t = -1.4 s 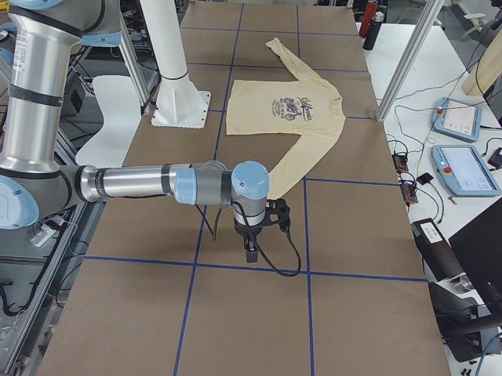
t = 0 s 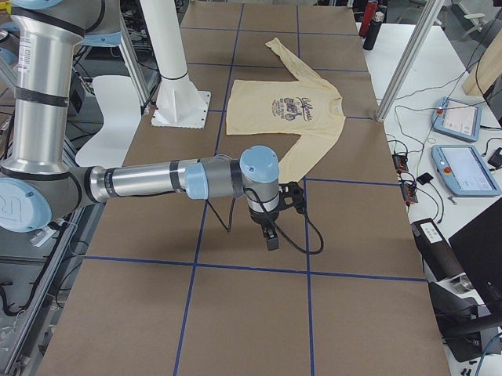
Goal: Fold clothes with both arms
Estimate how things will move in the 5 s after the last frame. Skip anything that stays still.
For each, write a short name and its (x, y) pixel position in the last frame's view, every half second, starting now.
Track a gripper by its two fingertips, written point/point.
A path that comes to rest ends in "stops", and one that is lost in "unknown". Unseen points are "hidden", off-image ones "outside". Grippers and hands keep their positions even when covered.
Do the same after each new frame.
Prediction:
robot's right gripper: (263, 221)/(271, 246) (277, 212)/(287, 237) (291, 189)/(297, 213) (286, 182)/(287, 203) (277, 190)/(277, 211) (269, 195)/(269, 213) (263, 201)/(263, 215) (263, 202)/(263, 213) (262, 202)/(263, 213) (263, 205)/(263, 211) (264, 202)/(264, 202)

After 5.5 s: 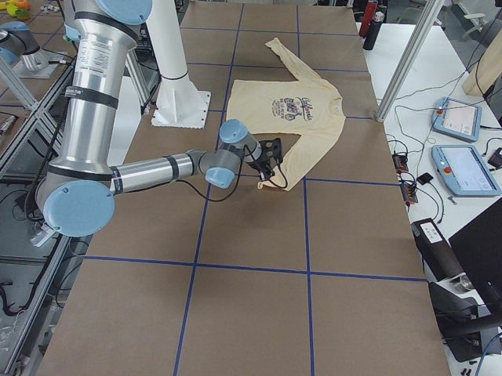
yellow long-sleeve printed shirt: (291, 114) (291, 112) (291, 109) (290, 107) (289, 104) stops
robot's left gripper: outside outside outside outside outside outside outside outside outside outside (291, 4)/(284, 10)
robot's right gripper: (273, 176)/(273, 176) (296, 132)/(296, 132) (312, 98)/(312, 98) (321, 73)/(321, 74) (315, 61)/(315, 61) (314, 55)/(314, 55) (316, 50)/(316, 51) (315, 40)/(316, 51) (318, 42)/(318, 54) (322, 79)/(324, 92) (316, 118)/(322, 134)

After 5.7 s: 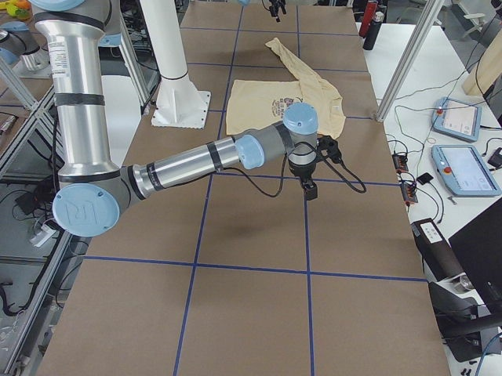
robot's left gripper: (284, 16)/(278, 23) (281, 24)/(276, 31) (280, 33)/(274, 39) (279, 37)/(274, 42) (279, 40)/(275, 43) (277, 41)/(276, 42) (276, 41)/(276, 41) (283, 39)/(283, 39) (299, 40)/(299, 40) (314, 39)/(314, 39) (322, 41)/(322, 41)
robot's right gripper: (298, 176)/(309, 197) (297, 178)/(308, 199) (294, 183)/(304, 205) (290, 189)/(299, 212) (290, 189)/(299, 212) (291, 188)/(300, 211) (290, 189)/(299, 212) (289, 191)/(298, 214) (288, 191)/(297, 215) stops

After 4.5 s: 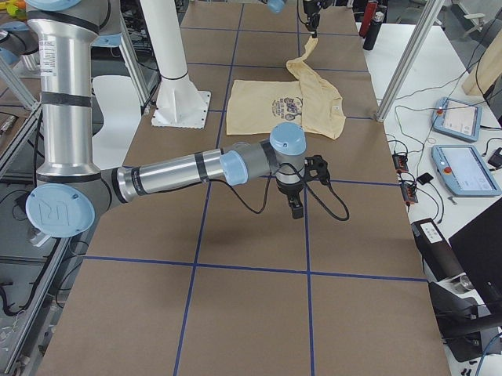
robot's left gripper: (314, 39)/(314, 39) (322, 41)/(322, 41) (327, 57)/(327, 57) (320, 89)/(320, 89) (319, 110)/(319, 110) (322, 109)/(323, 113) (322, 98)/(322, 106) (304, 73)/(299, 80) (286, 55)/(281, 61) (272, 54)/(266, 60) (252, 68)/(248, 73)
robot's right gripper: (288, 192)/(296, 216) (287, 194)/(295, 217) (286, 195)/(293, 219) (285, 196)/(292, 219) (285, 196)/(293, 219) (286, 195)/(293, 218) (288, 192)/(295, 215) (292, 175)/(297, 198) (281, 147)/(281, 168) (252, 124)/(249, 142) (236, 120)/(233, 136)

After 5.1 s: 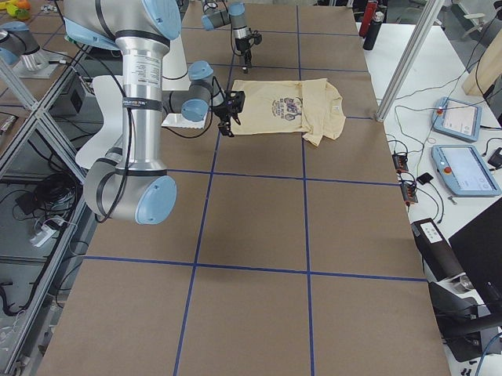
robot's left gripper: (250, 69)/(246, 74) (242, 78)/(240, 83) (241, 81)/(239, 85) (241, 81)/(239, 85) (239, 81)/(237, 85) stops

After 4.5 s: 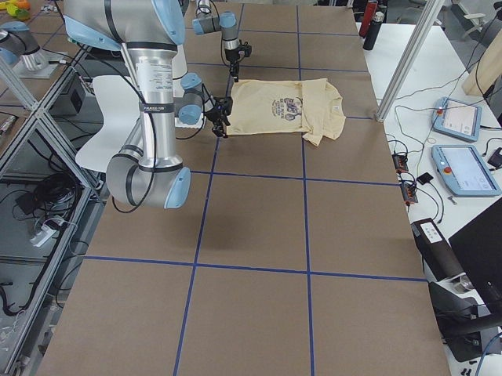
yellow long-sleeve printed shirt: (286, 109) (286, 109) (286, 109) (286, 109) (286, 108) (271, 104) (260, 102) (263, 106) (267, 110) (269, 110) (271, 110)
robot's left gripper: (237, 83)/(236, 83) (237, 83)/(236, 83) (237, 83)/(236, 83) (236, 83)/(236, 83) (236, 81)/(236, 81) (227, 63)/(227, 63) (209, 46)/(208, 46) (220, 54)/(220, 54) (244, 59)/(244, 59) (264, 65)/(264, 65) (273, 69)/(273, 69)
robot's right gripper: (229, 126)/(226, 138) (229, 126)/(228, 135) (230, 128)/(229, 135) (230, 130)/(230, 132) (231, 129)/(231, 129) (222, 118)/(222, 118) (203, 101)/(203, 101) (222, 102)/(222, 102) (247, 105)/(247, 106) (264, 106)/(264, 106) (278, 112)/(278, 112)

